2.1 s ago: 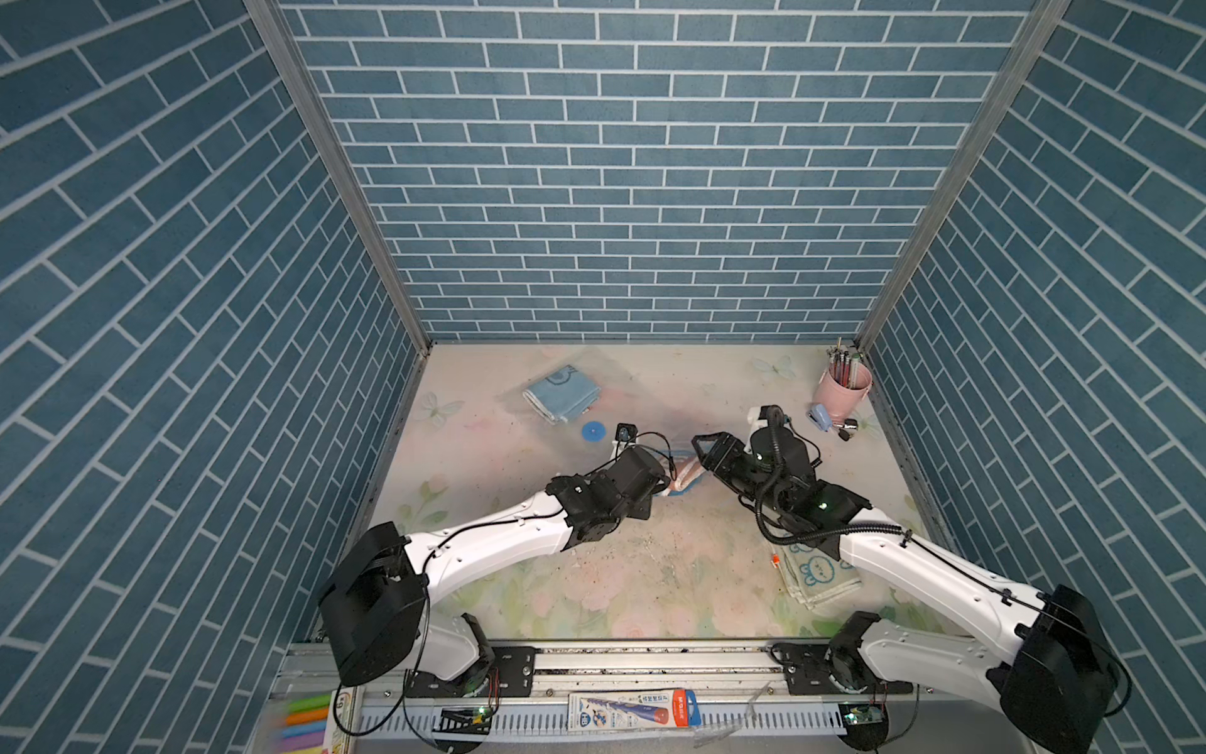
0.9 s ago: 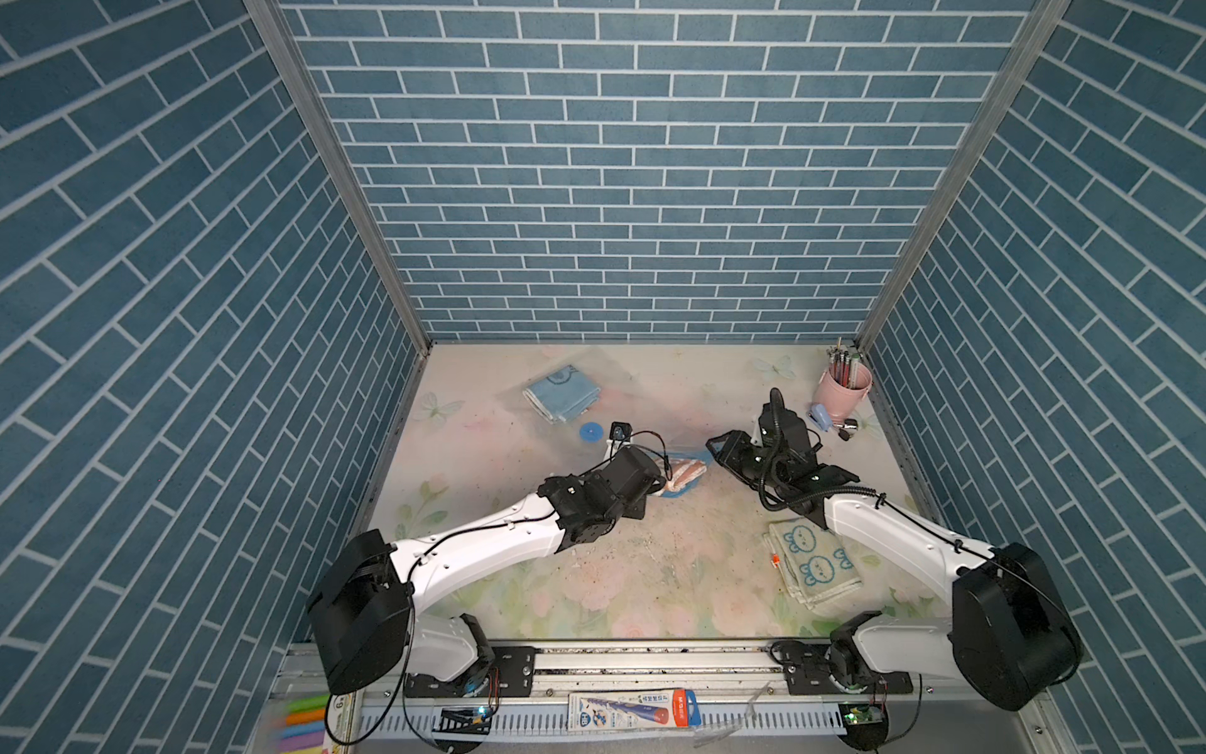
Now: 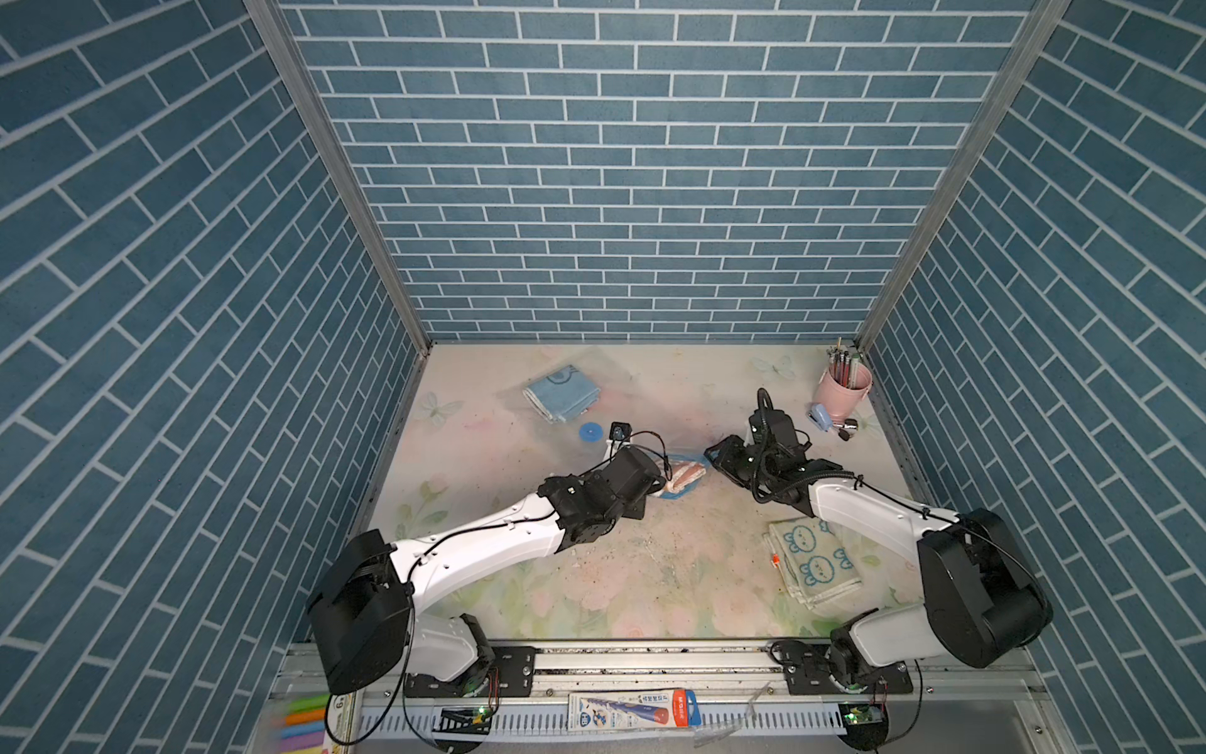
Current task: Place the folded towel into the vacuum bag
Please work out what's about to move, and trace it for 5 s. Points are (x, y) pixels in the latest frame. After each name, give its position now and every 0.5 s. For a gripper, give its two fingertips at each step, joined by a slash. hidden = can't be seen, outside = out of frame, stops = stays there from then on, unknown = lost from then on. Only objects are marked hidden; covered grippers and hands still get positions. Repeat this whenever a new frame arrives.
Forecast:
folded blue towel: (562, 392) (562, 392) (562, 392) (569, 394) (574, 396) (580, 397) stops
folded orange lettered towel: (667, 471) (665, 471) (654, 456) (639, 447) (630, 444) (617, 439) (604, 432) (596, 425) (597, 435) (601, 442) (607, 445)
robot's left gripper: (627, 481)/(628, 481) (625, 482)/(625, 482) (612, 482)/(613, 483) (602, 489)/(602, 489) (601, 479)/(602, 479) (597, 468)/(598, 468) (583, 454)/(583, 454) (570, 433)/(571, 433) (583, 463)/(584, 463) (603, 511)/(603, 511) (611, 515)/(612, 515)
robot's right gripper: (707, 450)/(716, 458) (709, 447)/(709, 447) (707, 421)/(707, 422) (703, 421)/(704, 421) (694, 405)/(695, 405) (694, 400)/(695, 401) (691, 382)/(692, 382) (687, 379)/(687, 379) (692, 403)/(692, 403) (702, 438)/(703, 439) (712, 448)/(713, 448)

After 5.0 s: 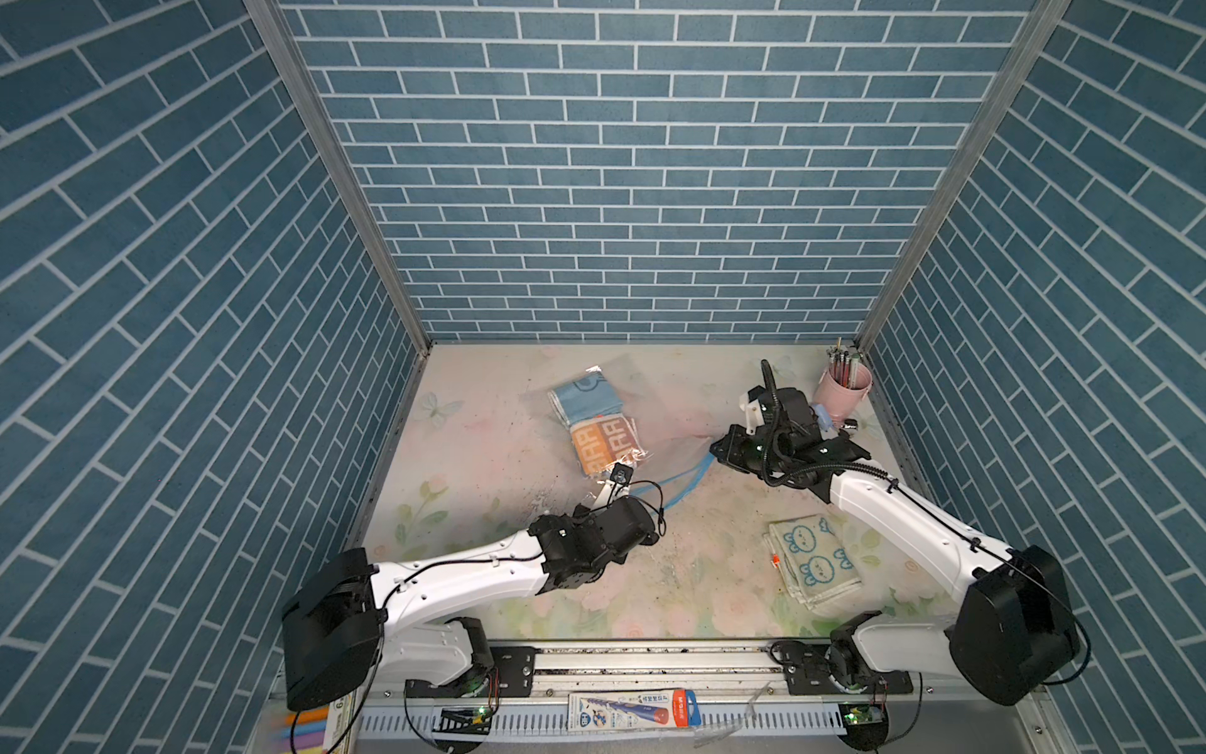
folded cream towel with blue pattern: (814, 558) (814, 558) (814, 558) (814, 558) (814, 559) (793, 549) (752, 528) (747, 524) (744, 513) (752, 509) (754, 509)
robot's left gripper: (611, 515)/(612, 515) (601, 493)/(602, 493) (595, 494)/(596, 494) (600, 506)/(600, 506) (609, 511)/(609, 511) (606, 508)/(606, 508) (584, 494)/(585, 494) (582, 496)/(583, 496) (584, 496)/(585, 496) stops
robot's right gripper: (712, 448)/(713, 448) (700, 431)/(701, 432) (702, 442)/(717, 449) (764, 467)/(784, 478) (780, 529)/(808, 545) (768, 541)/(794, 555) (695, 514)/(719, 518) (694, 524)/(716, 534) (694, 540)/(715, 552) (744, 532)/(767, 550) (765, 521)/(786, 544)

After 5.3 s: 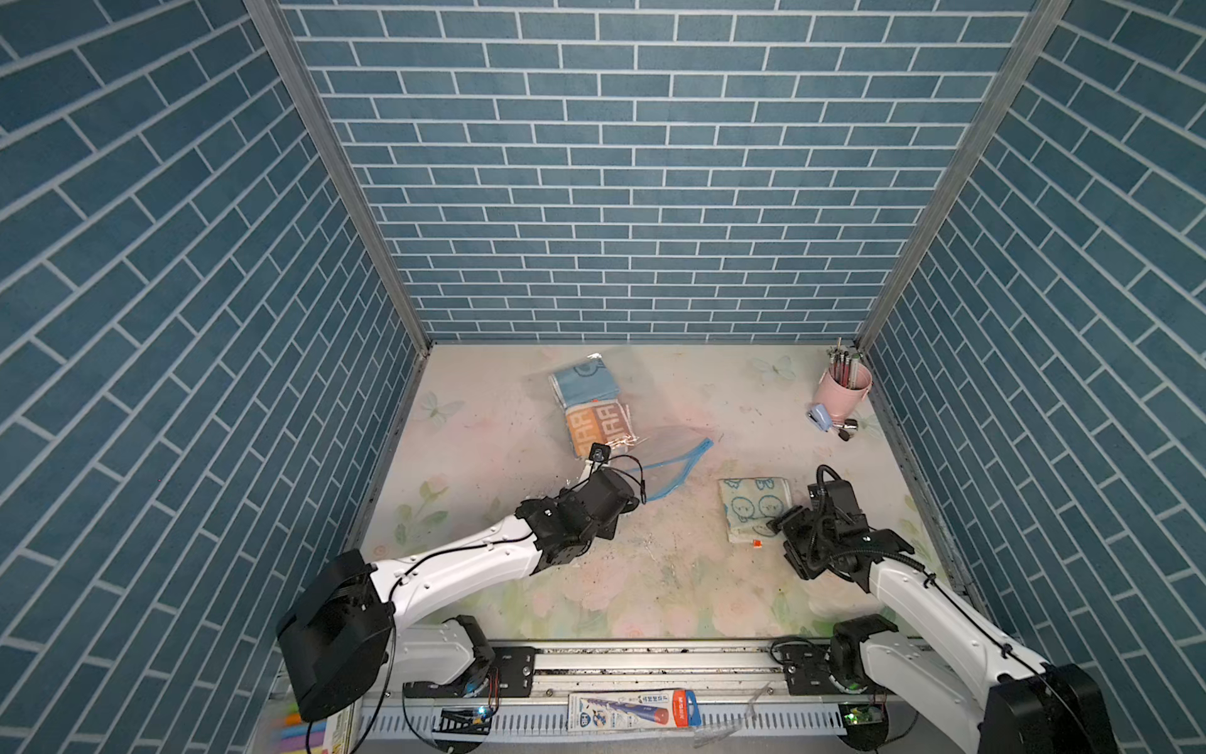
folded cream towel with blue pattern: (756, 509) (756, 509) (756, 509) (741, 513) (722, 519) (711, 523) (712, 524) (710, 522) (714, 511) (725, 487) (710, 481)
robot's left gripper: (598, 498)/(599, 498) (604, 494)/(605, 494) (608, 493)/(608, 493) (608, 493)/(608, 493) (607, 491)/(607, 491) (611, 483)/(611, 483) (611, 483)/(612, 483) (610, 485)/(611, 485) (610, 485)/(610, 485) (610, 482)/(611, 482) (619, 474)/(620, 474)
robot's right gripper: (770, 521)/(785, 551) (775, 526)/(783, 565) (755, 516)/(762, 554) (752, 521)/(755, 536) (720, 510)/(724, 516) (729, 532)/(751, 545) (729, 542)/(748, 560) (730, 538)/(737, 544) (733, 521)/(736, 523) (741, 490)/(743, 492) (730, 485)/(731, 487)

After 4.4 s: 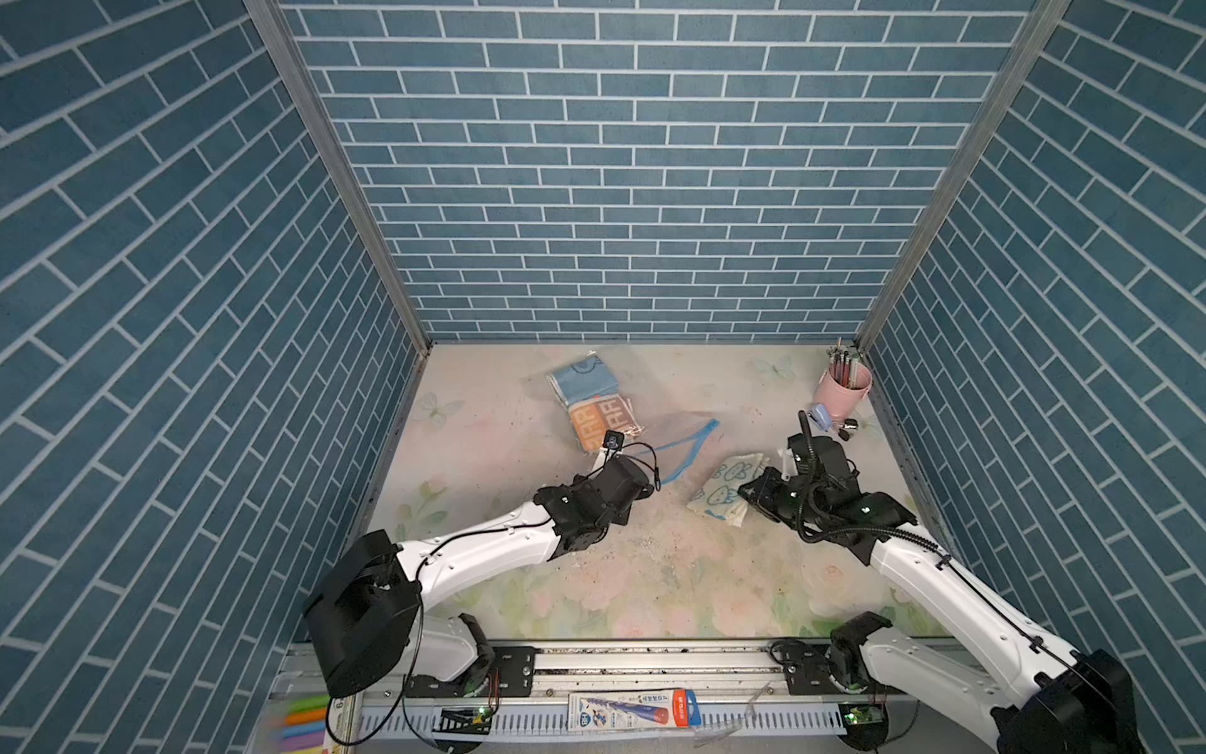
folded cream towel with blue pattern: (727, 488) (712, 482) (701, 468) (696, 457) (690, 456) (677, 455) (666, 454) (659, 458) (652, 462) stops
robot's left gripper: (610, 483)/(610, 483) (618, 474)/(618, 474) (623, 474)/(624, 475) (631, 473)/(631, 473) (638, 471)/(638, 471) (639, 473)/(640, 473) (639, 472)/(640, 472) (636, 469)/(637, 469) (634, 467)/(634, 467) (627, 473)/(628, 473) (625, 474)/(625, 474)
robot's right gripper: (740, 490)/(743, 492) (732, 486)/(733, 488) (716, 470)/(717, 472) (707, 456)/(708, 459) (691, 459)/(693, 462) (689, 451)/(691, 454) (671, 448)/(674, 453) (684, 448)/(695, 462) (738, 445)/(753, 462) (726, 437)/(736, 448) (726, 438)/(727, 438)

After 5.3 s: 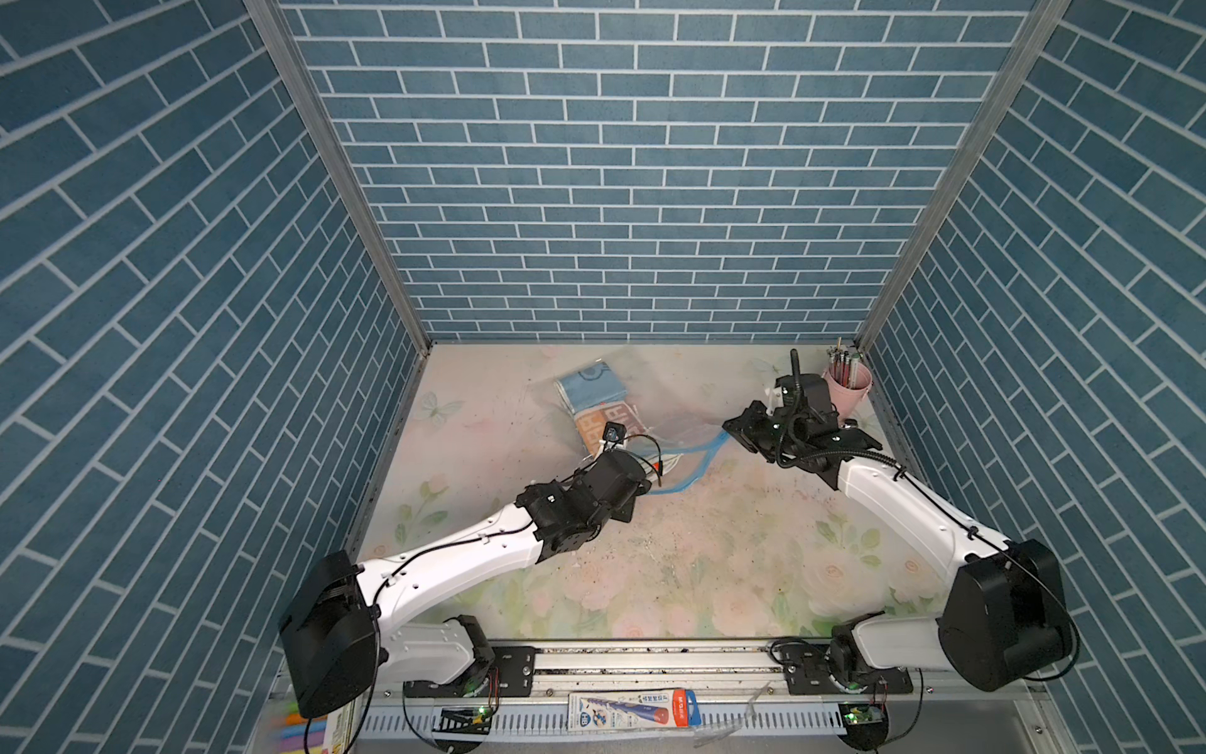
clear vacuum bag with blue zipper: (641, 422) (638, 428) (640, 442) (648, 464) (648, 464) (648, 464) (648, 464) (648, 464) (649, 463) (650, 461) (652, 449)
robot's left gripper: (619, 478)/(619, 478) (603, 492)/(607, 493) (583, 492)/(615, 502) (567, 514)/(601, 519) (579, 562)/(602, 557) (593, 556)/(612, 549) (603, 542)/(611, 538) (596, 543)/(610, 537) (607, 539)/(612, 536) (614, 530)/(614, 530) (630, 513)/(630, 513)
robot's right gripper: (725, 424)/(725, 425) (717, 408)/(717, 408) (724, 448)/(724, 448) (751, 487)/(765, 500) (726, 496)/(731, 501) (734, 509)/(737, 512) (727, 502)/(734, 508) (727, 498)/(738, 508) (716, 521)/(726, 531) (702, 518)/(710, 528) (695, 511)/(702, 521)

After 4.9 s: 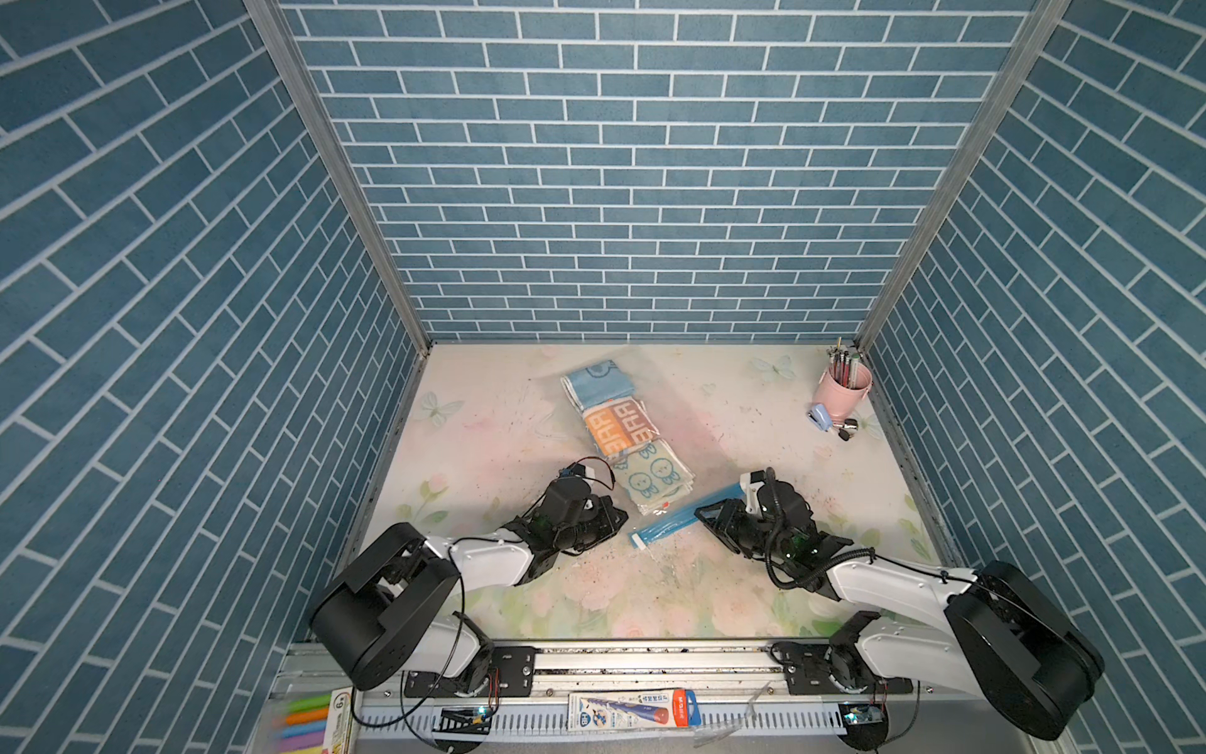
robot's right gripper: (696, 511)/(704, 521) (689, 510)/(698, 521) (686, 509)/(694, 520) (687, 511)/(695, 521) (679, 522)/(687, 532) (658, 531)/(667, 544) (643, 529)/(648, 536) (648, 526)/(651, 531) stops

